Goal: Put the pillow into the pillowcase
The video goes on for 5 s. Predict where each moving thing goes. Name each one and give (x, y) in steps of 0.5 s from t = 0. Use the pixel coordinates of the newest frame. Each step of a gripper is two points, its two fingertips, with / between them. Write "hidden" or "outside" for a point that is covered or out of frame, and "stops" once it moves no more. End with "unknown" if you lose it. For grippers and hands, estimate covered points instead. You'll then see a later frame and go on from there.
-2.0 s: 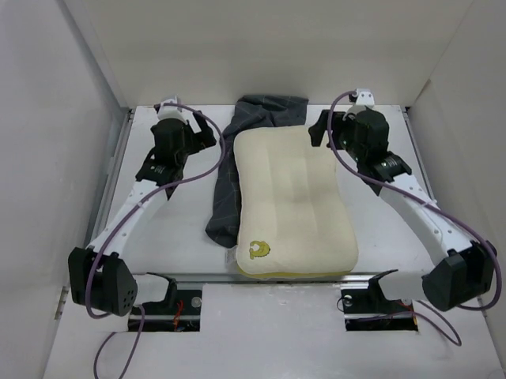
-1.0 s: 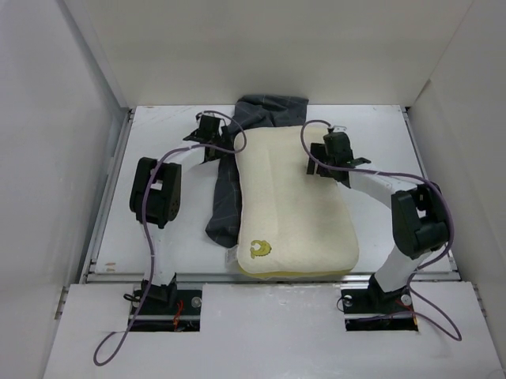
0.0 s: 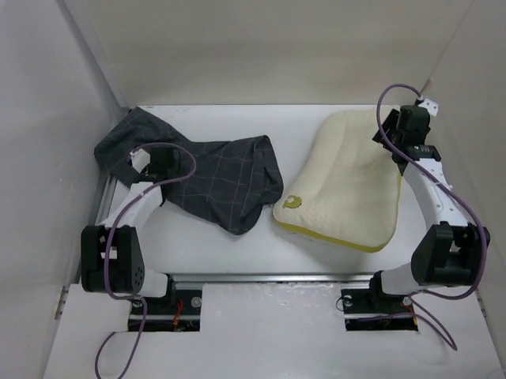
cream pillow with yellow trim: (351, 178) (346, 183) (346, 183) (346, 183) (346, 183) (344, 179) (339, 174) (318, 155) (315, 152) (311, 151) (307, 150)
dark grey checked pillowcase: (193, 171) (193, 171) (193, 171) (193, 171) (193, 171) (190, 171) (188, 171) (187, 169) (186, 167) (183, 166) (180, 164)
robot's left gripper: (162, 194)/(179, 173) (200, 161)/(229, 154) (231, 183)/(253, 186) (246, 177)/(260, 178) (252, 175)/(254, 175) (251, 163)/(252, 163) (246, 160)/(247, 160) (257, 163)/(258, 164) (236, 178)/(265, 181) (229, 208)/(255, 207) (239, 208)/(240, 208)
robot's right gripper: (381, 134)/(400, 144) (345, 132)/(372, 134) (317, 188)/(340, 185) (295, 211)/(318, 205) (304, 206)/(304, 206) (316, 172)/(316, 172) (289, 184)/(289, 184) (257, 142)/(257, 142) (253, 154)/(274, 148) (270, 200)/(290, 187) (269, 188)/(269, 188)

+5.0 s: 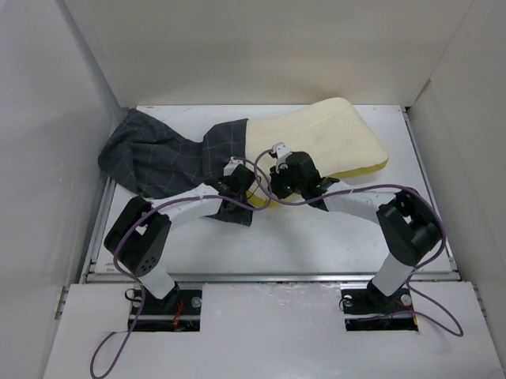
cream pillow with yellow trim: (307, 150) (293, 153) (286, 156) (282, 159) (280, 162) (280, 167) (276, 178) (271, 189) stops
dark grey checked pillowcase: (180, 164) (179, 167) (180, 171) (181, 175) (180, 175) (176, 175) stops
robot's left gripper: (239, 208)/(240, 208) (264, 199)/(266, 199) (254, 204)/(284, 206) (224, 152)/(255, 145) (212, 129)/(238, 124) (227, 136)/(228, 136) (245, 133)/(246, 133) (246, 148)/(273, 151) (204, 191)/(234, 183) (205, 244)/(228, 234) (210, 221)/(211, 220)
robot's right gripper: (269, 188)/(269, 188) (248, 178)/(248, 178) (242, 183)/(256, 177) (270, 143)/(292, 135) (253, 141)/(272, 133) (261, 144)/(261, 144) (258, 149)/(258, 149) (262, 158)/(263, 158) (248, 173)/(267, 155) (245, 222)/(253, 207) (246, 205)/(246, 205)

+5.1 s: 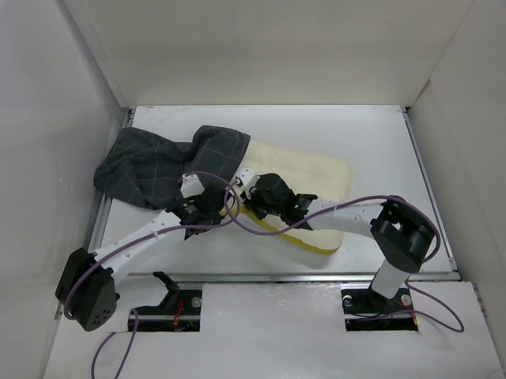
cream pillow with yellow trim: (270, 189) (263, 186) (265, 187) (266, 188) (266, 188) (266, 191) (267, 200) (267, 209) (266, 213) (266, 216) (261, 216)
dark grey checked pillowcase: (176, 171) (177, 172) (179, 173) (180, 174) (180, 174) (184, 175) (196, 176) (206, 177) (198, 181) (191, 185) (190, 183)
robot's left gripper: (211, 219)/(213, 218) (255, 215)/(256, 215) (251, 219)/(282, 222) (222, 149)/(252, 144) (227, 140)/(252, 143) (239, 143)/(240, 143) (273, 136)/(274, 137) (289, 157)/(297, 161) (261, 153)/(290, 162) (249, 180)/(278, 186) (234, 214)/(253, 213)
robot's right gripper: (246, 205)/(246, 205) (236, 181)/(236, 180) (239, 188)/(257, 179) (282, 156)/(303, 147) (280, 154)/(297, 143) (280, 152)/(280, 152) (270, 147)/(270, 147) (276, 164)/(276, 164) (284, 168)/(295, 164) (293, 176)/(312, 170) (287, 190)/(298, 186)

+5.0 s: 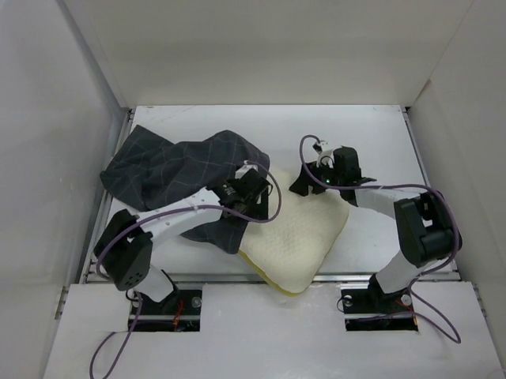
cream pillow with yellow trim: (266, 216) (220, 218) (217, 218) (212, 210) (207, 200) (206, 197) (201, 194) (212, 185) (229, 180) (230, 182) (233, 178)
dark grey checked pillowcase: (191, 185) (179, 164) (179, 163) (177, 159) (175, 155) (173, 154) (177, 153) (209, 150) (233, 149) stops
robot's left gripper: (235, 216)/(261, 216) (203, 174)/(228, 168) (239, 205)/(269, 206) (240, 207)/(243, 207) (226, 179)/(229, 179) (225, 182)/(228, 182) (218, 170)/(221, 169) (221, 160)/(228, 159) (231, 184)/(262, 184) (226, 212)/(256, 214) (244, 213)/(245, 213)
robot's right gripper: (289, 188)/(301, 184) (258, 206)/(268, 197) (306, 163)/(325, 164) (290, 175)/(308, 171) (237, 156)/(250, 144) (222, 140)/(222, 140) (251, 165)/(251, 165) (276, 186)/(276, 186) (285, 200)/(298, 192) (274, 174)/(289, 164) (274, 183)/(274, 183)

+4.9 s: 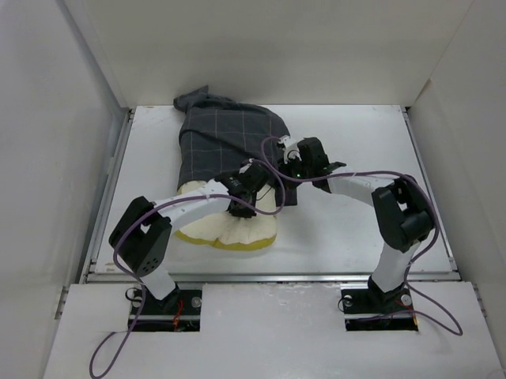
cream pillow with yellow trim: (231, 182) (246, 158) (268, 156) (287, 161) (294, 163) (302, 170) (291, 177) (299, 180) (321, 181) (328, 182) (331, 176)
dark grey checked pillowcase: (234, 149) (247, 133) (290, 142) (308, 147) (314, 149) (313, 146) (306, 154) (311, 156) (324, 154) (328, 153) (331, 148)
robot's left gripper: (244, 215)/(245, 215) (257, 183)/(259, 183) (249, 169)/(251, 168) (228, 169)/(257, 161) (216, 154)/(222, 152) (250, 202)/(266, 203) (203, 188)/(231, 180) (227, 192)/(228, 191) (229, 204)/(257, 201) (208, 205)/(235, 196) (242, 198)/(267, 199)
robot's right gripper: (275, 184)/(275, 184) (278, 170)/(278, 170) (285, 188)/(285, 187) (280, 204)/(299, 192) (269, 209)/(288, 199) (298, 194)/(322, 189) (290, 200)/(317, 193) (282, 198)/(309, 192) (279, 211)/(305, 203) (283, 219)/(291, 218) (304, 184)/(306, 184)

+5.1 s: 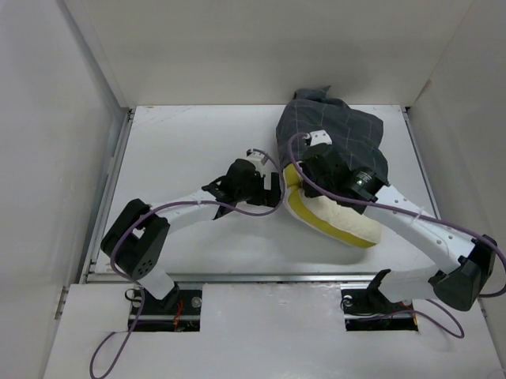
cream pillow with yellow trim: (332, 174) (336, 166) (335, 165) (328, 164) (300, 150) (281, 162) (278, 169) (277, 170) (278, 167) (279, 161) (272, 153)
dark grey checked pillowcase: (332, 147) (332, 142) (335, 140) (326, 146) (295, 145) (278, 154) (277, 159) (277, 159) (277, 157) (278, 150) (272, 144)
robot's left gripper: (259, 193)/(283, 198) (282, 184)/(303, 190) (298, 166)/(299, 166) (283, 182)/(284, 183) (266, 191)/(267, 191) (251, 212)/(254, 213) (234, 208)/(263, 211) (249, 201)/(277, 210) (275, 214)/(300, 230) (292, 212)/(294, 214) (271, 181)/(273, 182)
robot's right gripper: (306, 182)/(308, 182) (313, 166)/(314, 166) (312, 168)/(313, 168) (308, 167)/(309, 167) (296, 114)/(298, 114) (236, 149)/(258, 145) (244, 206)/(260, 188) (302, 201)/(329, 194) (347, 177)/(375, 185) (337, 187)/(363, 194) (324, 190)/(348, 191)

